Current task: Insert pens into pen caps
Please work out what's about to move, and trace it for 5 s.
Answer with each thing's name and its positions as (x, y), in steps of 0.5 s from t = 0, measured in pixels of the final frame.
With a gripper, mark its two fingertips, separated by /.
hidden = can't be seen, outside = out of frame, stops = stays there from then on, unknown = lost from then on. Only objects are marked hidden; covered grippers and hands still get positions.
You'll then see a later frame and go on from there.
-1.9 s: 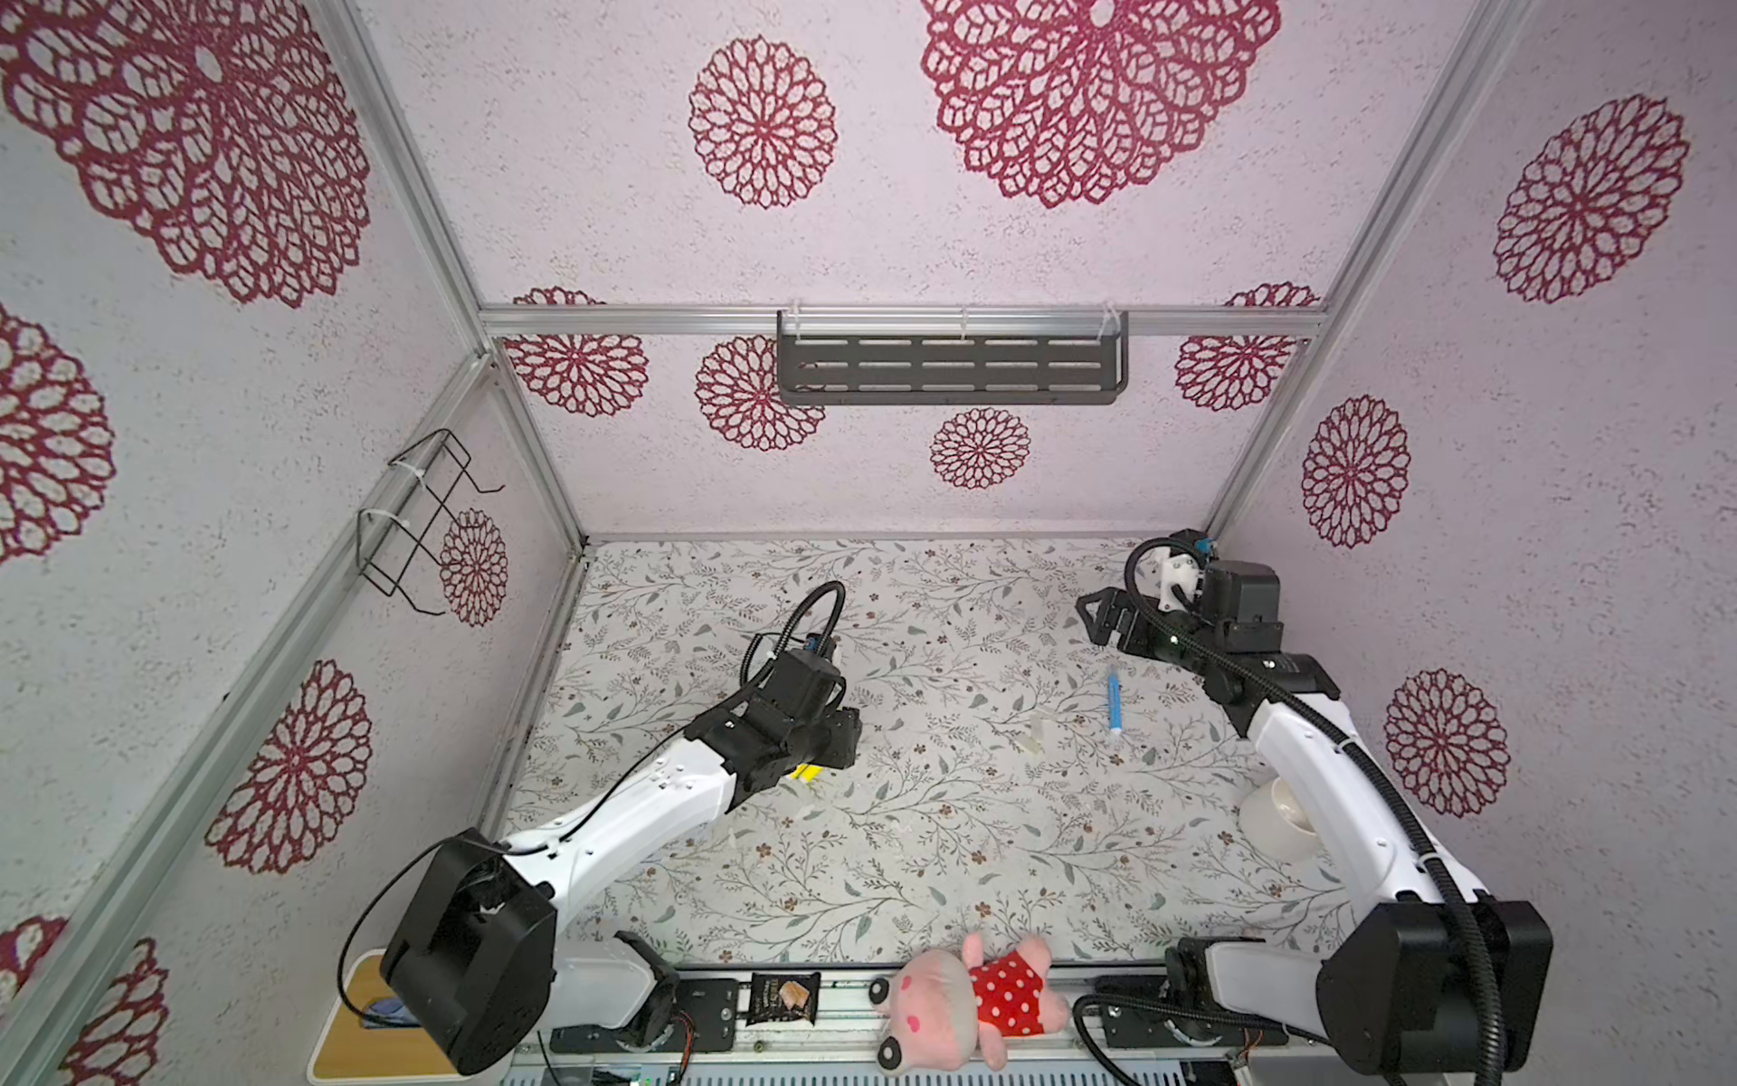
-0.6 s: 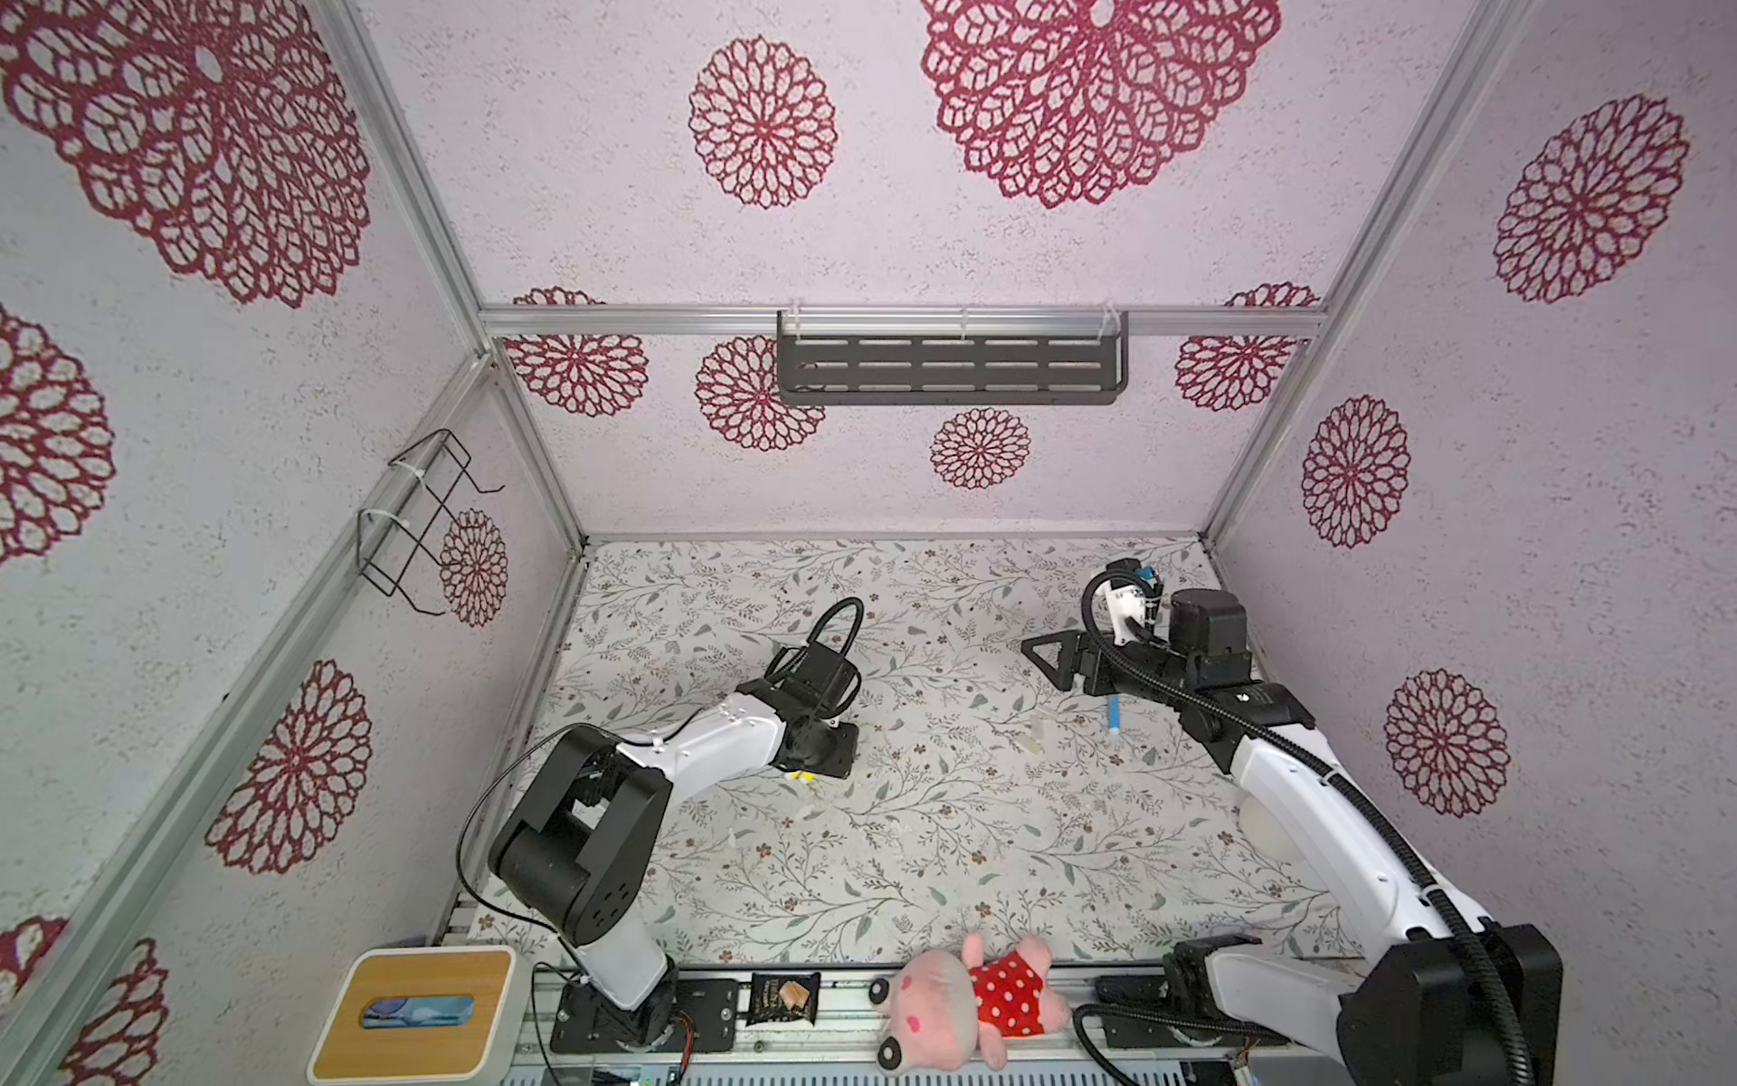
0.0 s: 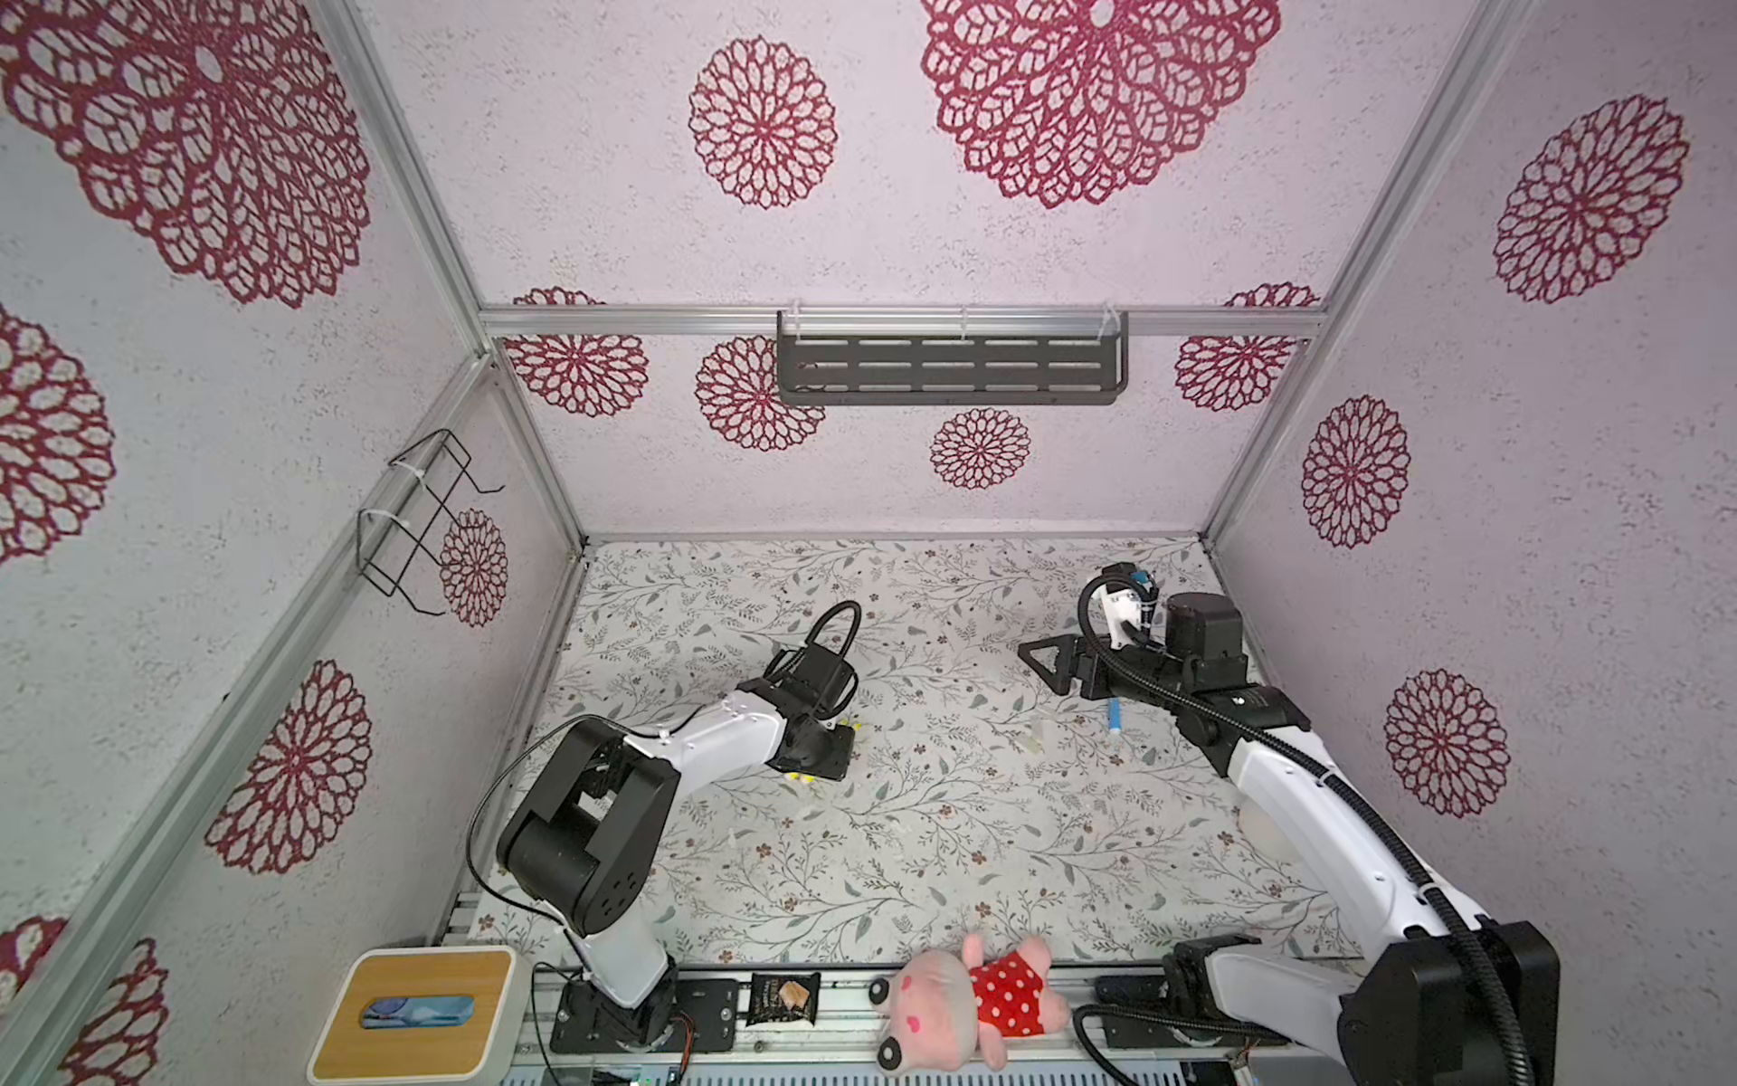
yellow highlighter pen: (828, 757) (831, 757) (837, 760) (840, 761) (847, 764) (867, 740) (894, 708) (907, 695) (912, 692) (910, 690) (901, 676)
robot's left gripper: (816, 758)/(842, 764) (816, 764)/(839, 769) (824, 770)/(846, 775) (831, 771)/(842, 775) (837, 773)/(847, 776) (867, 746)/(877, 748) (892, 724)/(901, 727) (907, 712)/(914, 715) stops
robot's right gripper: (1020, 650)/(1058, 648) (1019, 651)/(1057, 648) (1021, 647)/(1057, 643) (1021, 646)/(1057, 642) (1024, 645)/(1060, 642) (1027, 647)/(1067, 645) (960, 686)/(983, 673) (927, 696)/(942, 684) (908, 688)/(916, 680) (905, 686)/(908, 683) (896, 669)/(898, 666)

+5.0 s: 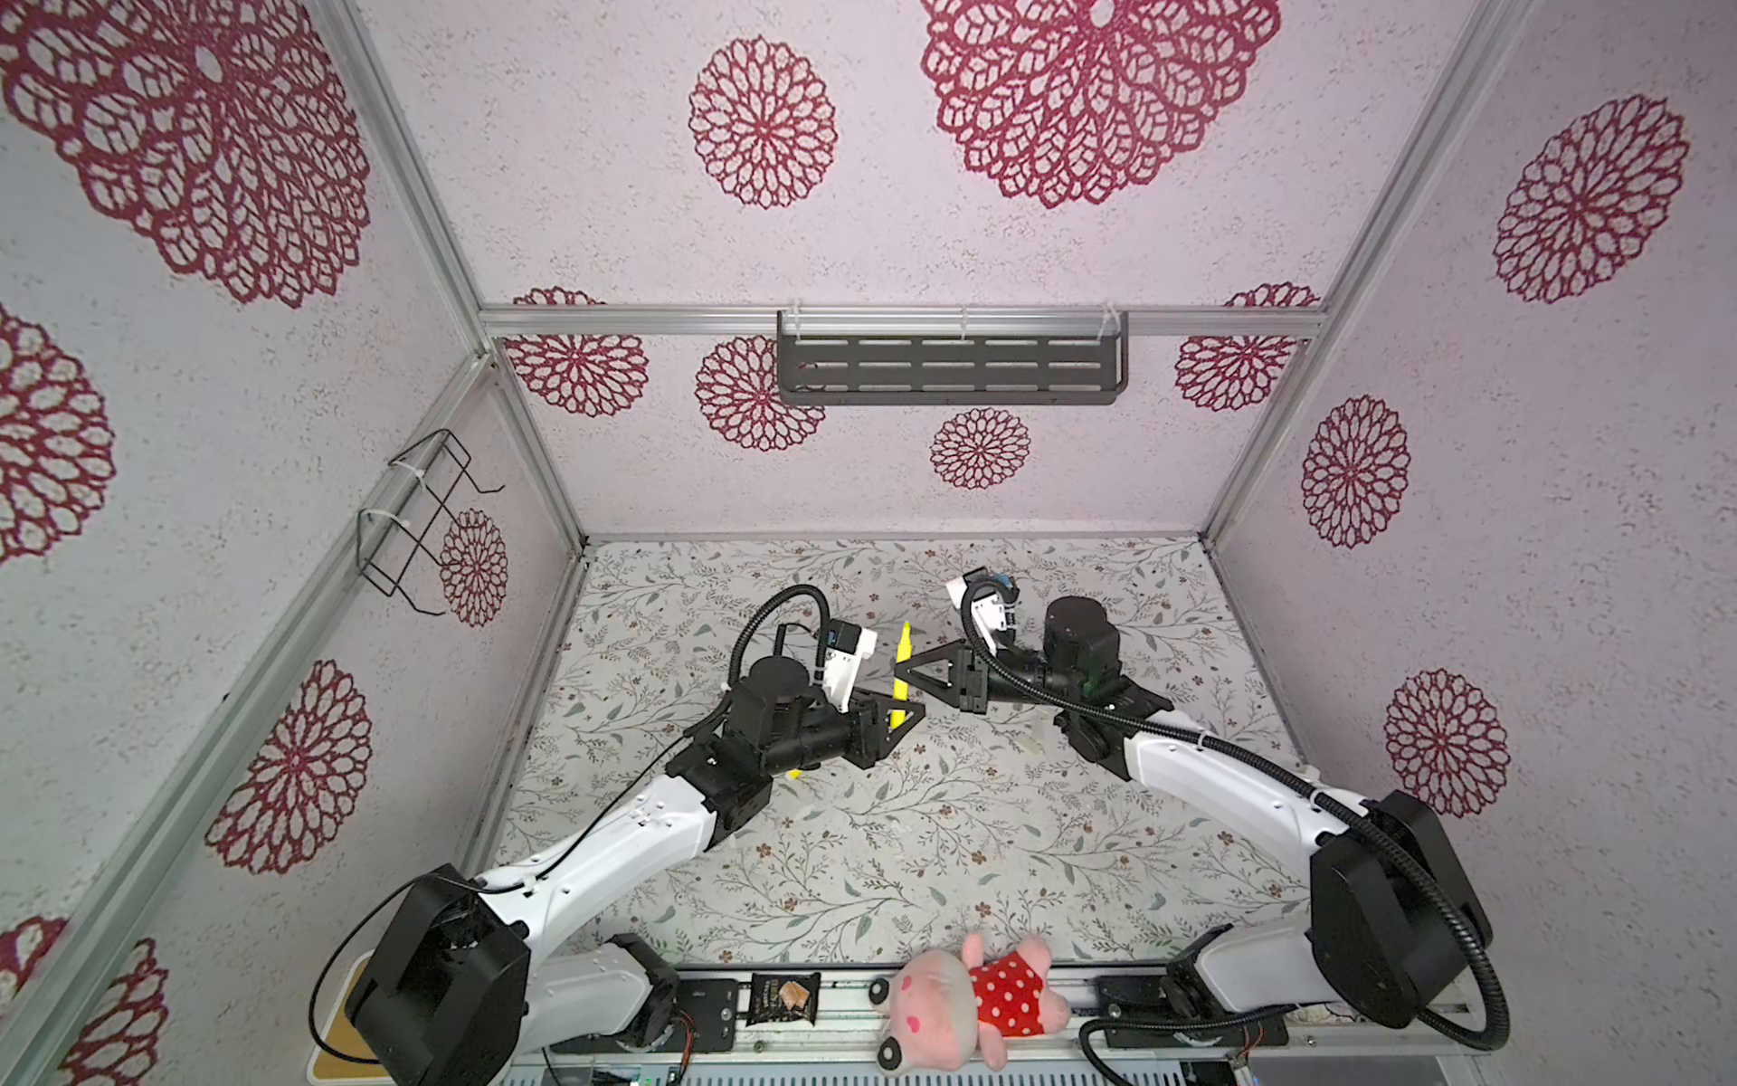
yellow highlighter pen: (901, 676) (901, 695) (904, 698) (873, 702) (859, 710) stops
robot's left gripper: (911, 707)/(925, 712) (910, 711)/(923, 715) (912, 713)/(919, 715) (880, 712)/(889, 714) (862, 723)/(871, 724) (863, 734)/(872, 735) stops
robot's right gripper: (896, 669)/(898, 666) (897, 690)/(899, 687) (894, 694)/(901, 687) (936, 657)/(971, 642) (1020, 658)/(1064, 661) (1017, 711)/(1052, 708) (1007, 730)/(1033, 723) (1012, 738)/(1033, 731) (1013, 739)/(1033, 732) (1015, 747)/(1035, 740) (1014, 754)/(1032, 747)

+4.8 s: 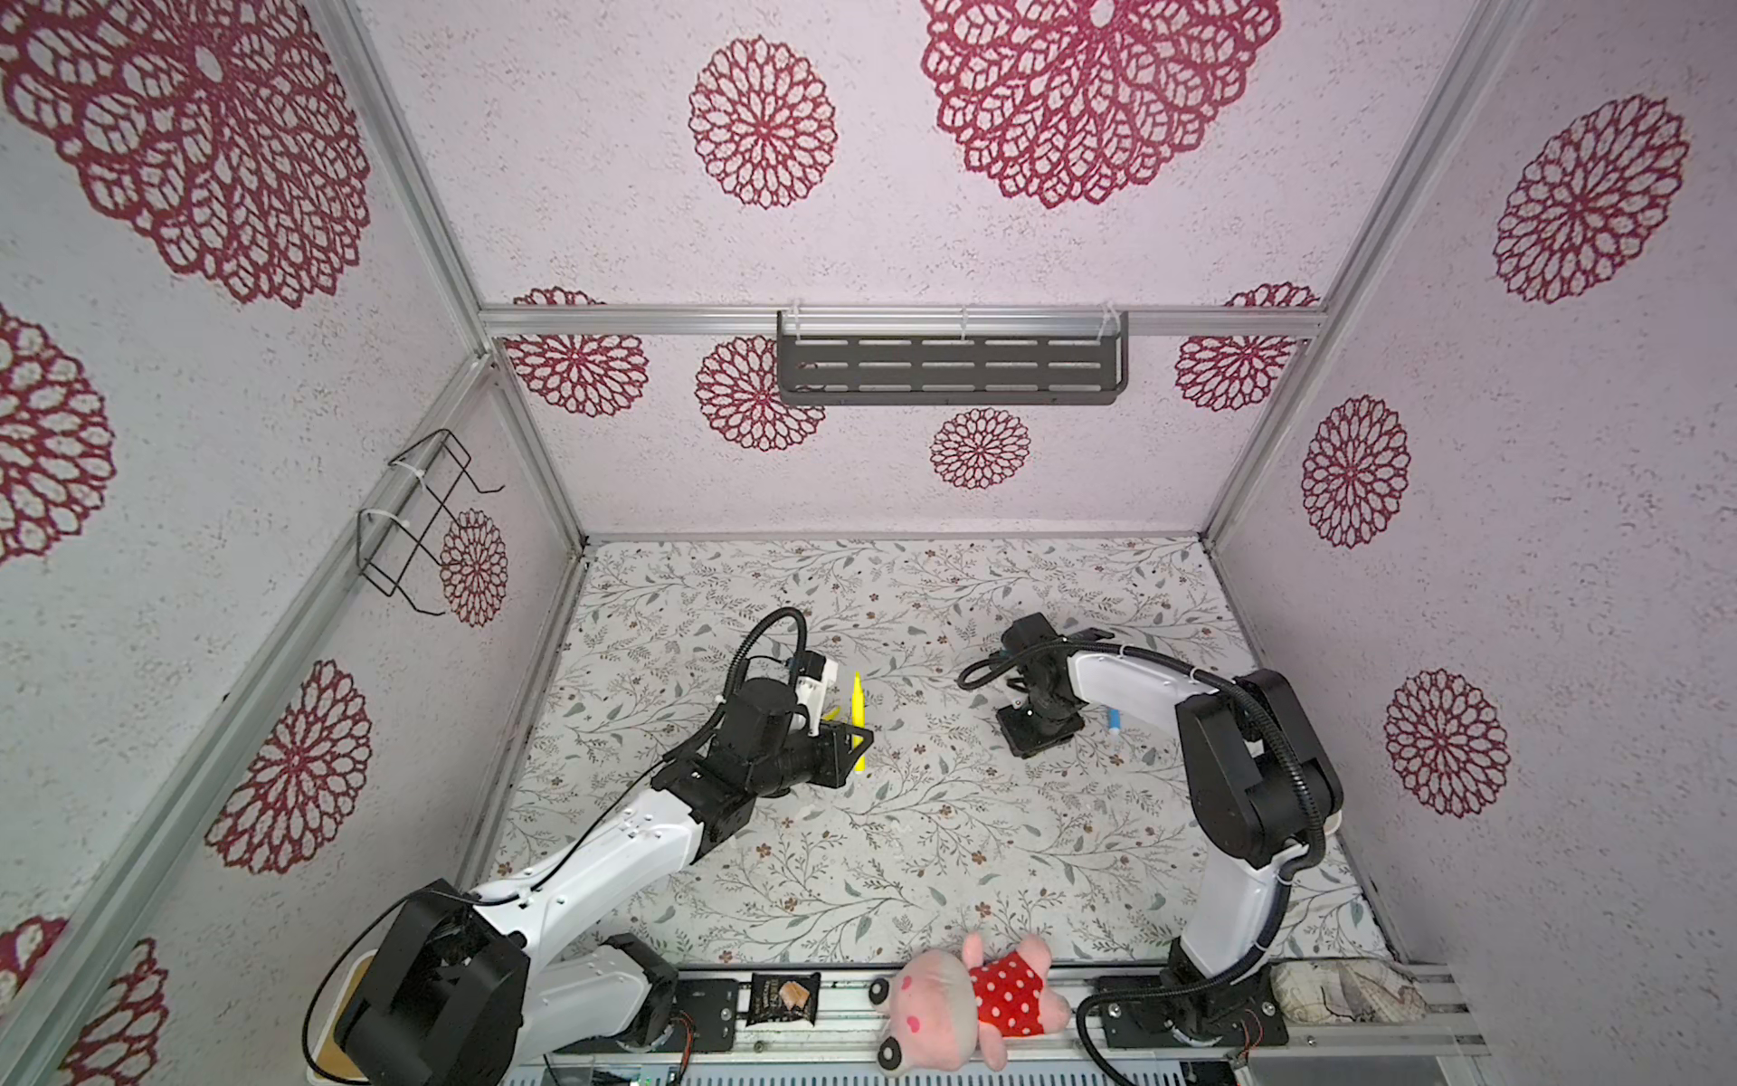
yellow highlighter pen: (860, 722) (860, 722) (861, 722) (882, 720) (924, 722) (940, 720) stops
robot's left gripper: (862, 737)/(871, 738) (862, 737)/(871, 739) (862, 737)/(871, 738) (883, 739)/(892, 741) (934, 737)/(942, 740) (946, 737)/(953, 740) stops
robot's right gripper: (1015, 752)/(1035, 744) (1014, 754)/(1025, 750) (997, 740)/(1005, 737) (964, 658)/(970, 656) (954, 635)/(958, 633) (953, 627)/(955, 625) (949, 639)/(951, 637) (940, 651)/(942, 649) (939, 655)/(941, 653) (938, 664)/(940, 662) (938, 671)/(940, 667)

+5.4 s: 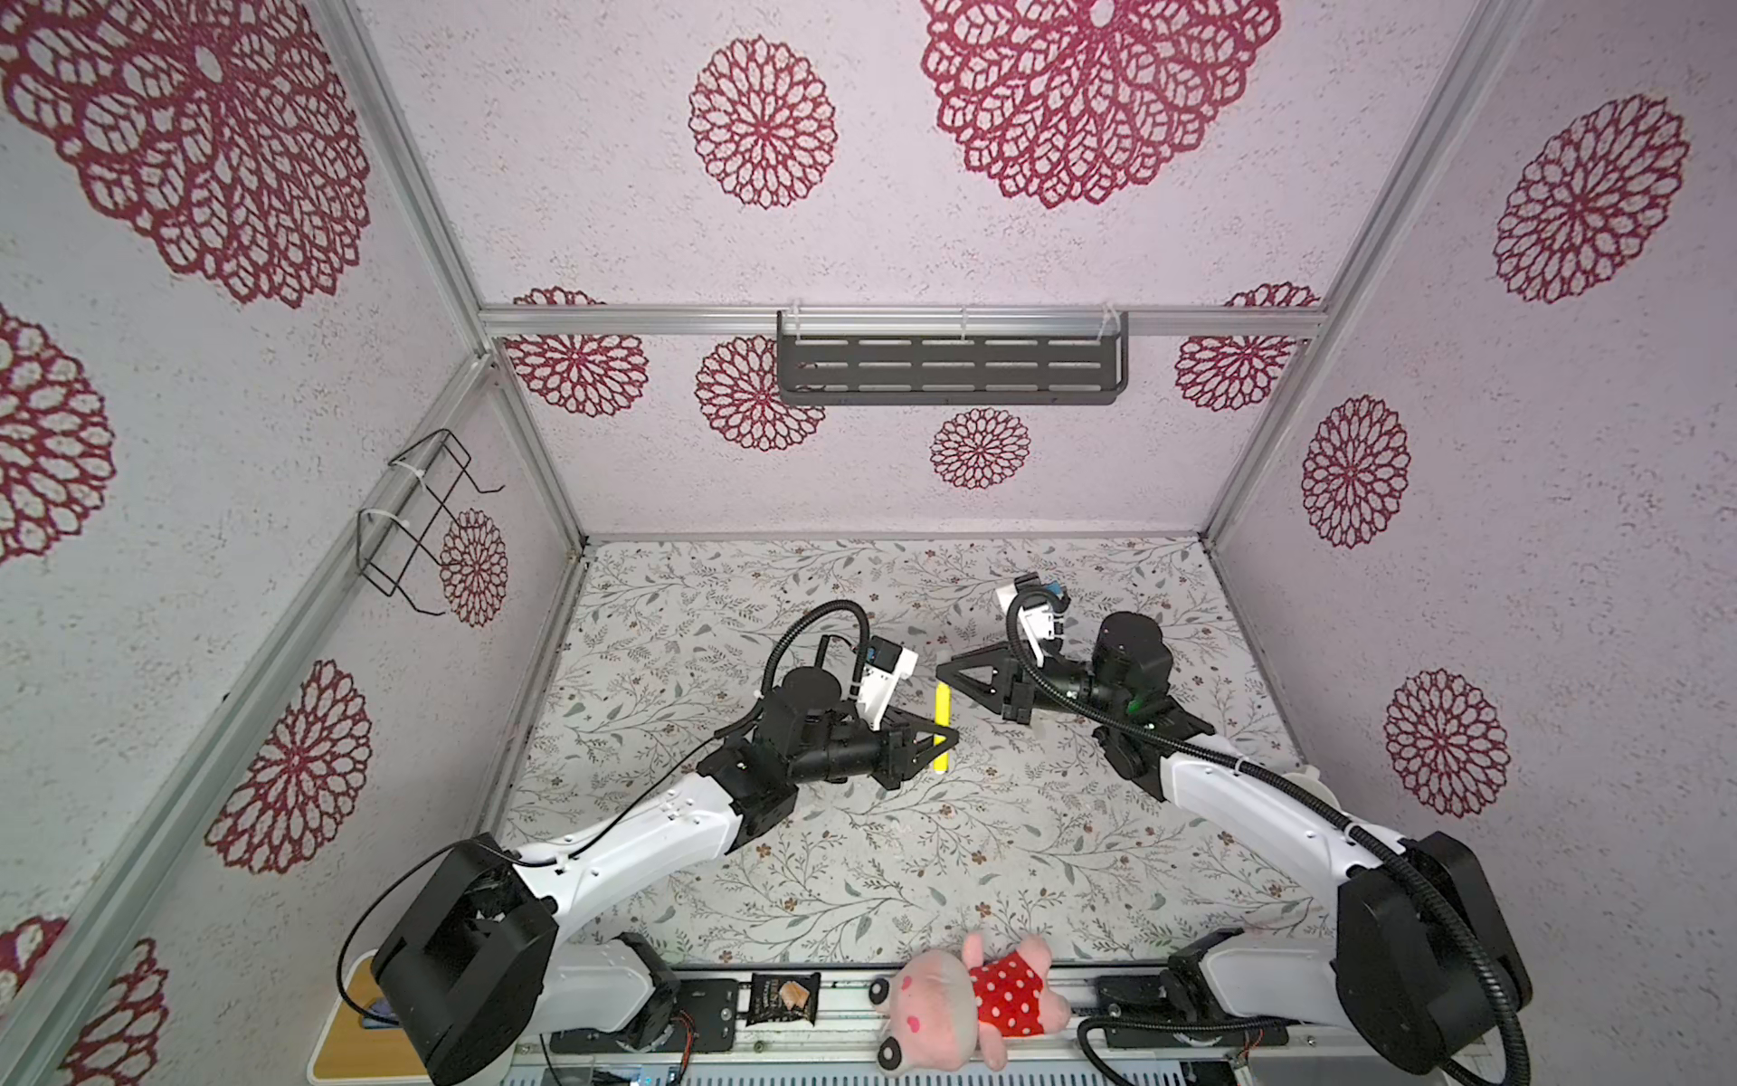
robot's left gripper: (947, 729)/(953, 733) (947, 730)/(953, 734) (944, 733)/(949, 737) (942, 740)/(947, 744) (941, 742)/(944, 746) (934, 744)/(938, 748) (925, 732)/(931, 736) (924, 728)/(930, 733) (927, 737)/(932, 742) stops
robot's right gripper: (937, 672)/(938, 668) (935, 673)/(936, 668) (933, 675)/(932, 670) (928, 682)/(927, 676) (920, 685)/(919, 678) (916, 687)/(916, 680) (917, 676)/(919, 669) (913, 674)/(916, 666) (907, 683)/(909, 674) stops

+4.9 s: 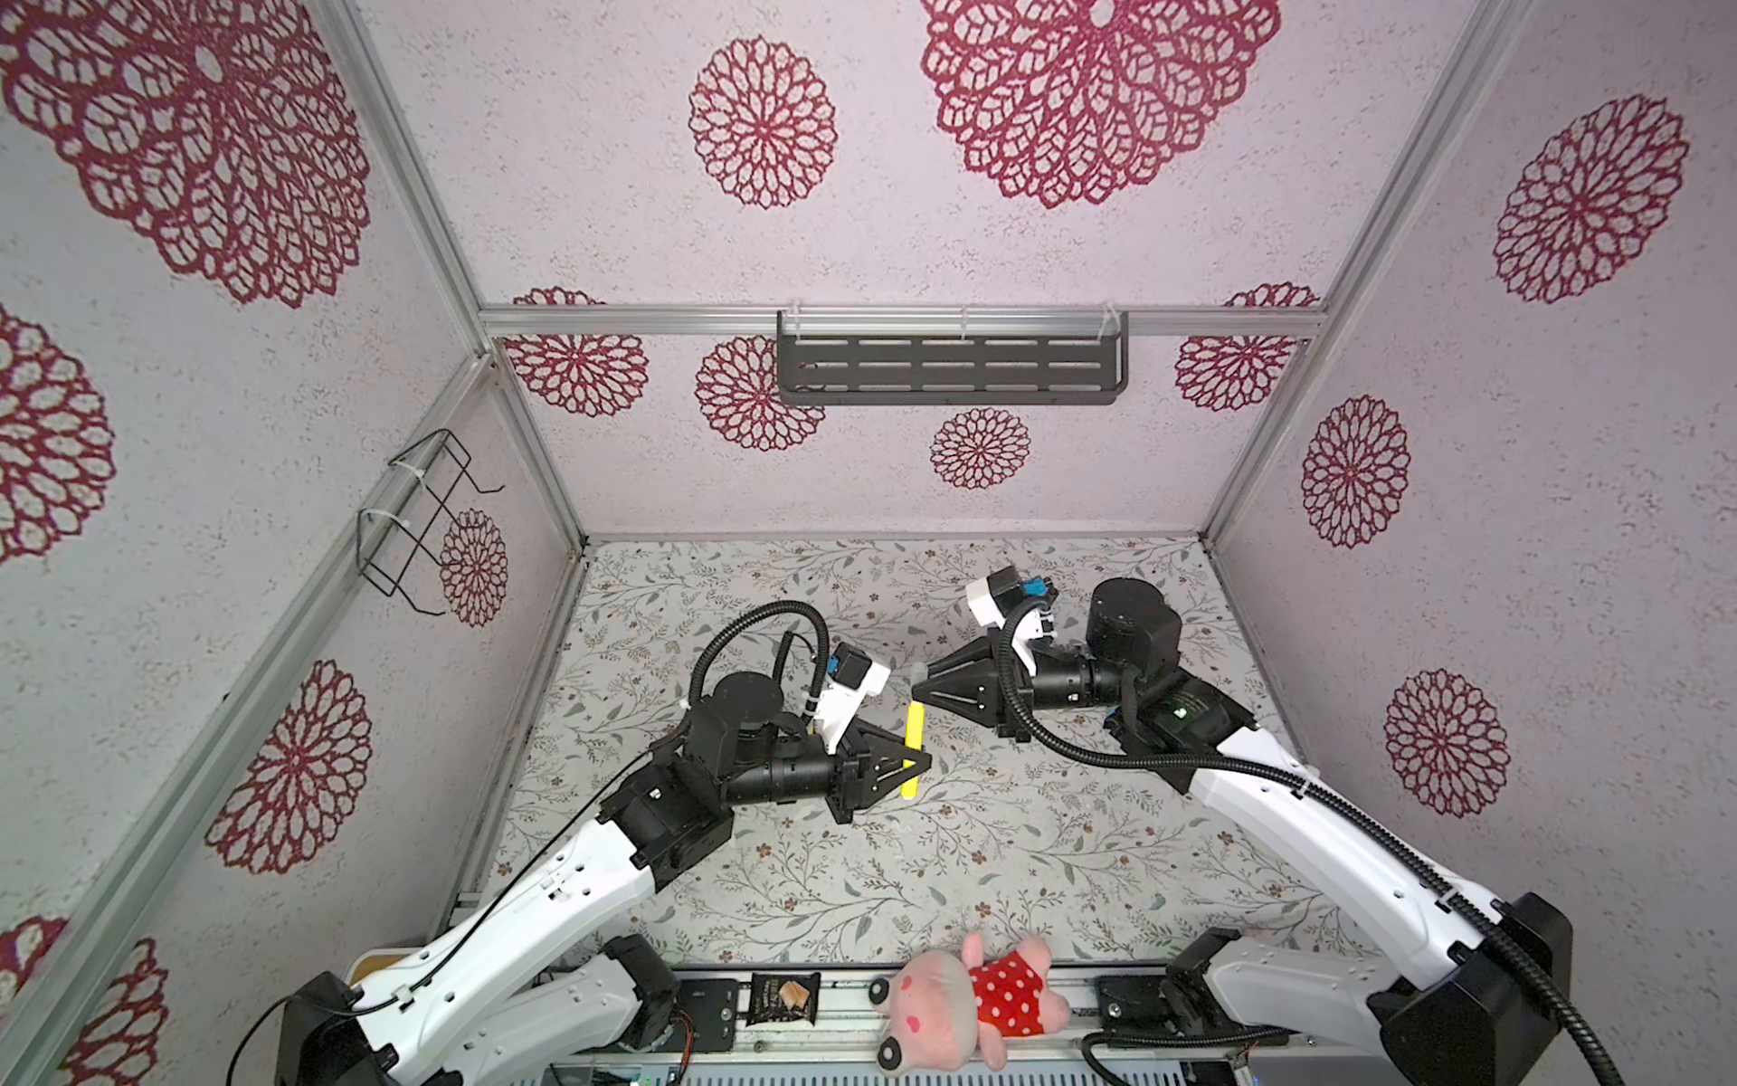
yellow highlighter pen: (912, 741) (904, 681) (904, 671) (925, 683) (934, 687) (936, 687) (936, 690) (934, 719) (925, 726) (918, 732) (920, 741)
clear pen cap: (917, 681) (898, 630) (893, 619) (921, 632) (934, 638) (934, 638) (934, 641) (936, 671) (929, 675) (923, 680) (923, 689)
robot's left gripper: (920, 746)/(926, 754) (917, 692)/(924, 700) (917, 678)/(925, 687) (937, 692)/(944, 701) (946, 696)/(953, 704) (947, 696)/(954, 705) (946, 699)/(953, 708) (939, 722)/(945, 731) (929, 729)/(935, 737) (923, 734)/(929, 741) (902, 690)/(921, 711)
robot's right gripper: (911, 697)/(911, 687) (917, 740)/(913, 721) (956, 717)/(951, 693) (963, 646)/(956, 612) (943, 620)/(938, 591) (923, 636)/(918, 614) (917, 636)/(916, 627) (921, 667)/(920, 658) (914, 676)/(913, 667) stops

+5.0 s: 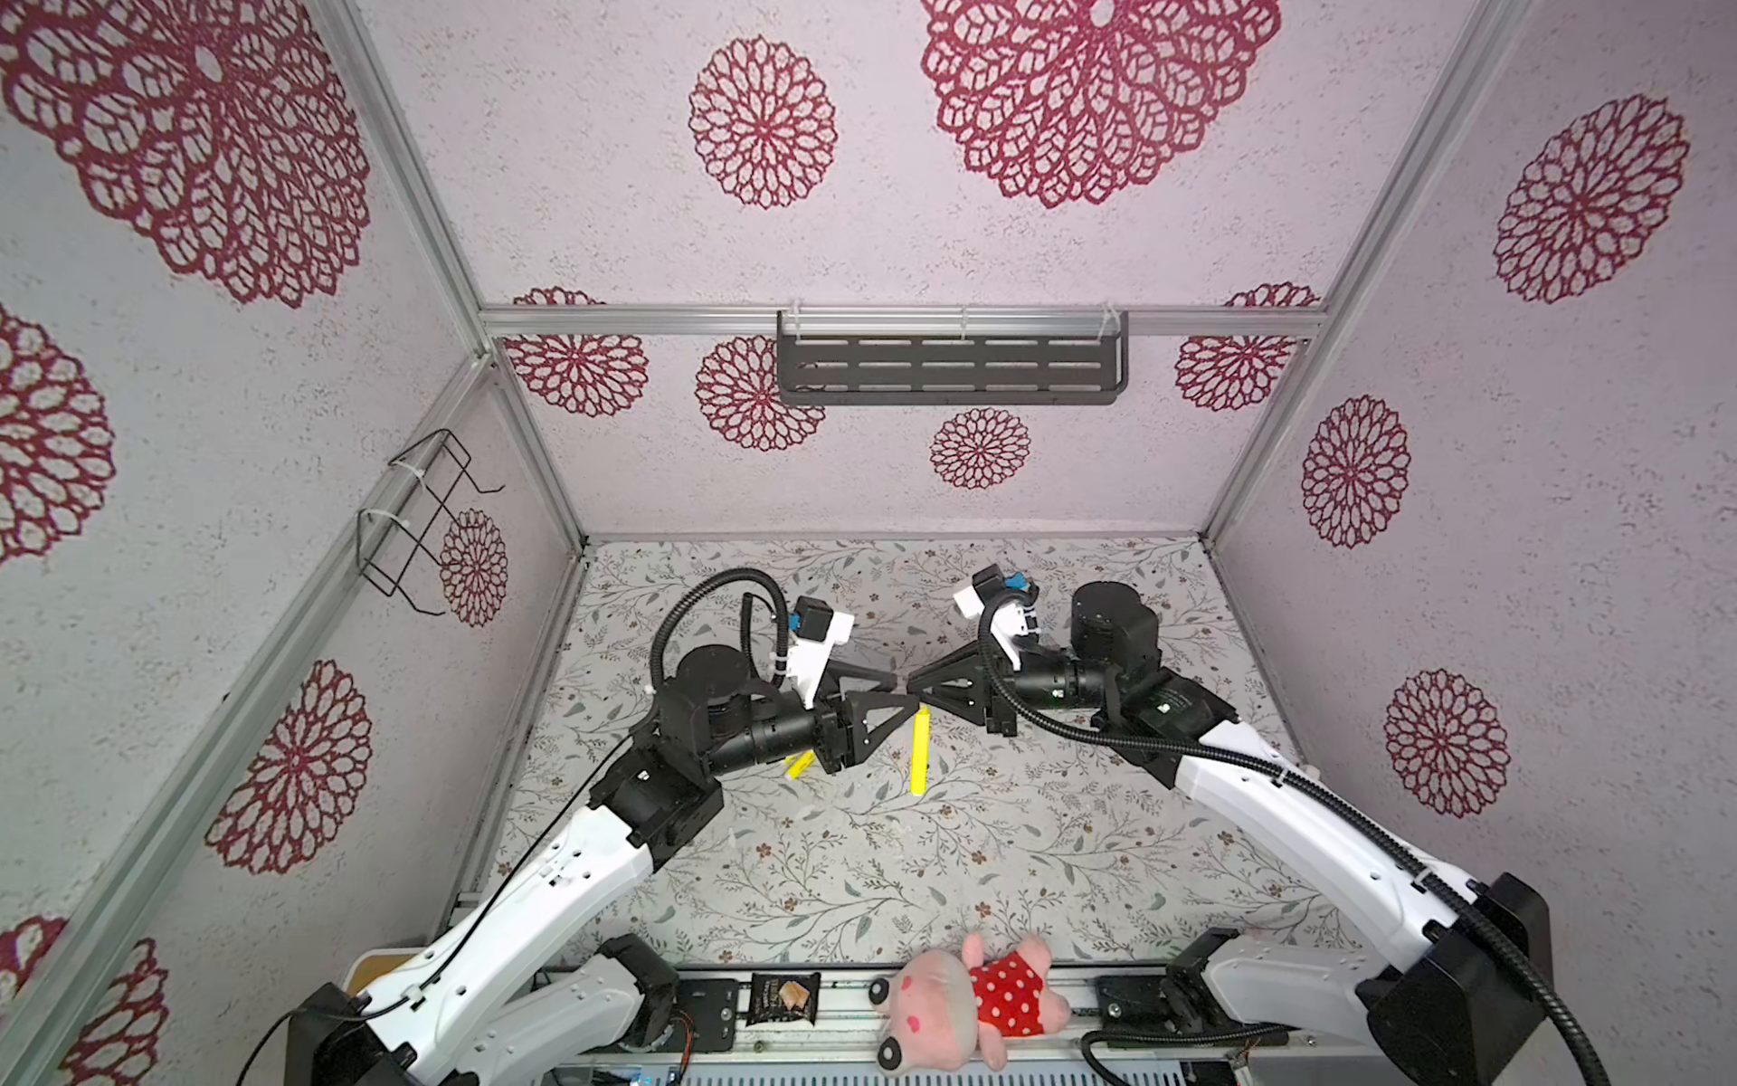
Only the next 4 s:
yellow highlighter pen: (920, 741) (990, 679) (1048, 670) (1074, 689) (1083, 704) (1093, 706) stops
clear pen cap: (923, 690) (996, 634) (1048, 628) (1074, 649) (1082, 667) (1090, 673) stops
robot's left gripper: (898, 683)/(918, 705) (865, 678)/(895, 698) (826, 680)/(863, 690) (818, 685)/(855, 693) (813, 690)/(850, 697) (810, 694)/(847, 700) (806, 694)/(843, 700) (816, 709)/(854, 714) (812, 726)/(848, 730)
robot's right gripper: (910, 686)/(911, 679) (983, 607)/(989, 604) (1046, 622)/(1055, 621) (1068, 638)/(1078, 638) (1079, 658)/(1088, 658) (1094, 659)/(1104, 660) (1091, 653)/(1116, 653) (1078, 629)/(1104, 628) (1065, 640)/(1090, 636)

